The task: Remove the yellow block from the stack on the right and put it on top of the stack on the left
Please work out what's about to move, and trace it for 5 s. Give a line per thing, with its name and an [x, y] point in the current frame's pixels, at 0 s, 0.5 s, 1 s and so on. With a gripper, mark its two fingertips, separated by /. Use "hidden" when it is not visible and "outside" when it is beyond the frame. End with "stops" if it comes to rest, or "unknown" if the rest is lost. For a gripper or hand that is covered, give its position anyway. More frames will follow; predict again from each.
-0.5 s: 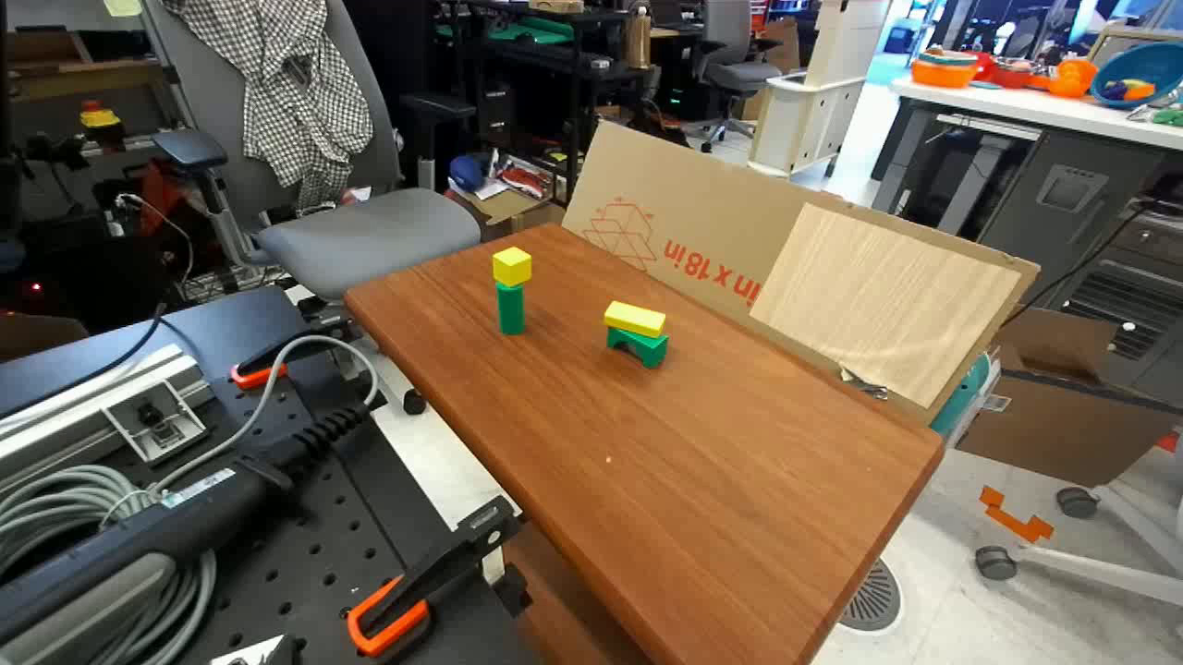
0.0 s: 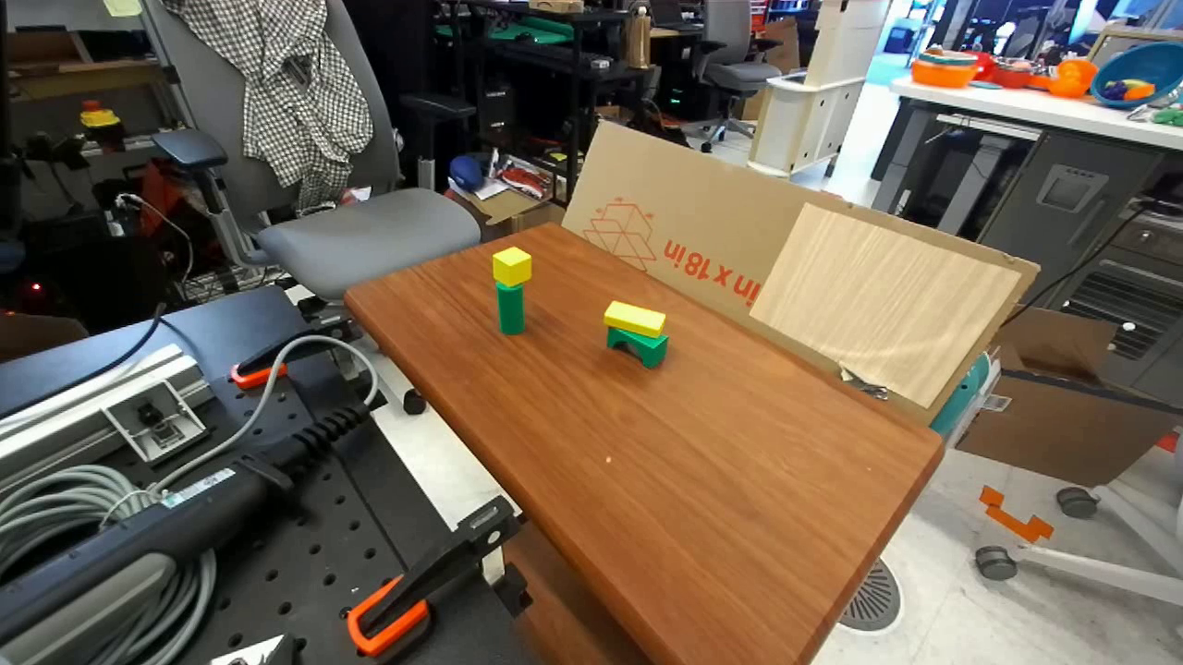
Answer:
gripper: outside outside [628, 7]/outside [688, 261]/[601, 217] [674, 291]/[621, 240] [663, 325]/[630, 273] [660, 324]/[637, 274] [652, 325]/[642, 275] [644, 341]/[644, 292] [639, 339]/[643, 297] [640, 328]/[642, 311]

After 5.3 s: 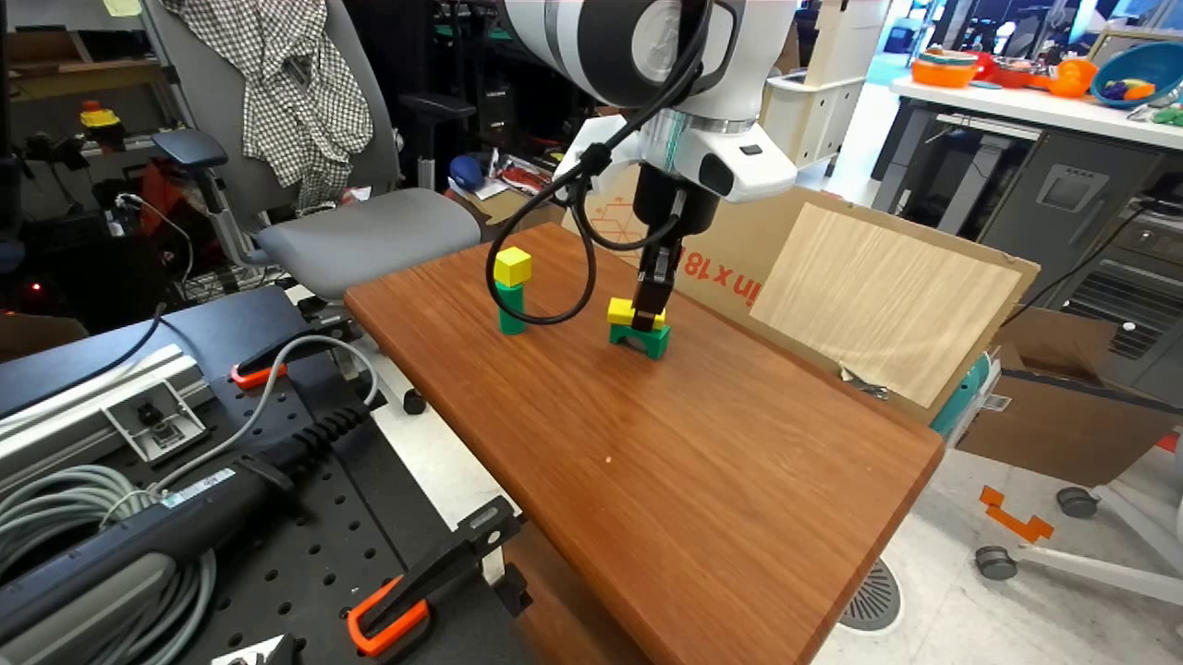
yellow rectangular block: [636, 314] [621, 301] [590, 250] [527, 215] [523, 226] [519, 237] [515, 239] [511, 241] [508, 244] stops
gripper: [640, 329]/[642, 312] [626, 318]/[628, 301] [599, 258]/[599, 242] [536, 229]/[529, 213] [547, 243]/[532, 229] [537, 249]/[520, 237] [530, 264]/[511, 253] [524, 253]/[504, 244] [525, 250]/[505, 241] [526, 251]/[504, 241] [541, 250]/[489, 227]

